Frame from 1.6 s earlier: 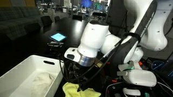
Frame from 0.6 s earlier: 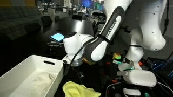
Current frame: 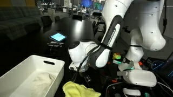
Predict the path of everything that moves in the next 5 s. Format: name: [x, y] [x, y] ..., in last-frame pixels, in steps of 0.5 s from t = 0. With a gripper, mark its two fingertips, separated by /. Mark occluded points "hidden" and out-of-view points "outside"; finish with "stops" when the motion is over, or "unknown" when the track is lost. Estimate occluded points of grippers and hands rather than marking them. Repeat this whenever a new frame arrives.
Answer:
yellow cloth: [79, 91] [79, 91] [79, 91] [79, 91] [78, 91] [81, 82] [85, 66] [84, 52] [80, 44] [70, 39] [56, 38]
black tape roll: hidden hidden hidden hidden hidden hidden hidden hidden [80, 60] [80, 58] [80, 56]
gripper: [86, 77]/[90, 86] [85, 81]/[90, 90] [84, 85]/[87, 95] [83, 86]/[86, 96] [83, 89]/[85, 94] [86, 83]/[86, 84] [91, 62]/[91, 63] [88, 46]/[89, 48] [84, 39]/[84, 41] [76, 35]/[76, 36] [61, 32]/[61, 34]

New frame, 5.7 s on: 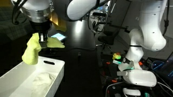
yellow cloth: [39, 47] [39, 67] [40, 80] stops
gripper: [46, 40]/[46, 42] [40, 42]/[39, 49] [46, 39]/[46, 49] [66, 46]/[65, 53] [81, 53]/[79, 59] [87, 57]/[84, 62] [89, 60]/[85, 64] [88, 61]/[83, 64] [88, 59]/[82, 62] [85, 57]/[79, 58] [83, 55]/[77, 57]

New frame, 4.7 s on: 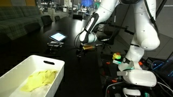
gripper: [84, 56]/[79, 58] [82, 55]/[77, 57] [82, 56]/[76, 58] [82, 57]/[76, 58] [81, 57]/[76, 58] [81, 57]/[75, 58] [80, 57]/[74, 59] [79, 58]/[74, 60] [80, 58]/[75, 59] [80, 57]/[74, 58] [80, 56]/[74, 58]

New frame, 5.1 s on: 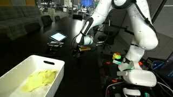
gripper: [80, 56]/[75, 57] [80, 57]/[74, 58] [82, 58]/[77, 59] [83, 57]/[78, 57] [83, 56]/[77, 55] [82, 55]/[76, 54] [82, 55]/[76, 54] [81, 55]/[75, 54] [81, 56]/[75, 55] [81, 57]/[76, 57] [80, 56]/[74, 56]

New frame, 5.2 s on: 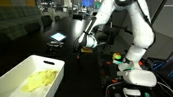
black tape roll: [78, 57] [78, 56] [77, 56] [74, 56] [73, 56] [73, 56] [72, 57] stops
gripper: [80, 55]/[74, 55] [78, 55]/[73, 56] [76, 55]/[70, 55] [73, 58]/[68, 58] [72, 58]/[68, 58] [73, 57]/[69, 57] [74, 54]/[69, 55] [72, 55]/[69, 56] [73, 55]/[72, 56] [76, 54]/[72, 56] [77, 54]/[71, 57]

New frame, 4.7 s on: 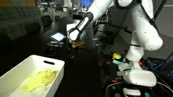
gripper: [76, 54]/[71, 56] [77, 54]/[72, 58] [79, 55]/[73, 58] [79, 54]/[73, 57] [78, 54]/[72, 57] [78, 54]/[72, 58] [79, 55]/[73, 57] [79, 56]/[73, 58] [76, 57]/[72, 58] stops

